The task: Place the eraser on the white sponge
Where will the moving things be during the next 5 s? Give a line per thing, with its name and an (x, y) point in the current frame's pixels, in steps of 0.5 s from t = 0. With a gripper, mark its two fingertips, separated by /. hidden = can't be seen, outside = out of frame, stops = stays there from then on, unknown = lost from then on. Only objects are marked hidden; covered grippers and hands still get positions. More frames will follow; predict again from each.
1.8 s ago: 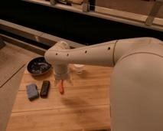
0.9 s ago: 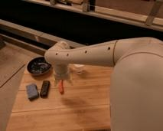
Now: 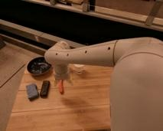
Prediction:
robot's right gripper: (57, 86)/(73, 84) (57, 86)/(73, 84) (55, 81)/(71, 81) (53, 79)/(68, 79) (49, 81)/(64, 78) (41, 80)/(56, 75) (35, 80)/(51, 76) (39, 83)/(54, 80) (39, 85)/(54, 81) (39, 85)/(54, 80) (37, 86)/(51, 80)

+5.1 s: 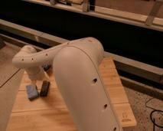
black eraser: (45, 89) (45, 89) (45, 89) (44, 89) (42, 91) (40, 88) (38, 85) (31, 82) (26, 85) (25, 88) (26, 90)
robot's right gripper: (36, 86)/(51, 80) (38, 88)/(52, 82) (40, 88)/(54, 84) (38, 90)/(52, 84) (42, 90)/(48, 87) (45, 86)/(46, 86) (42, 83)/(43, 83) (30, 78)/(31, 77) (24, 82)/(25, 81) (24, 86)/(25, 85) (26, 88)/(27, 87)

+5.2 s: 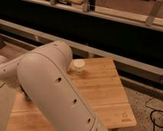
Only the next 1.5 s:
robot's right gripper: (25, 88)/(26, 87) (22, 92)/(30, 83) (19, 95)/(32, 81) (19, 95)/(32, 81)

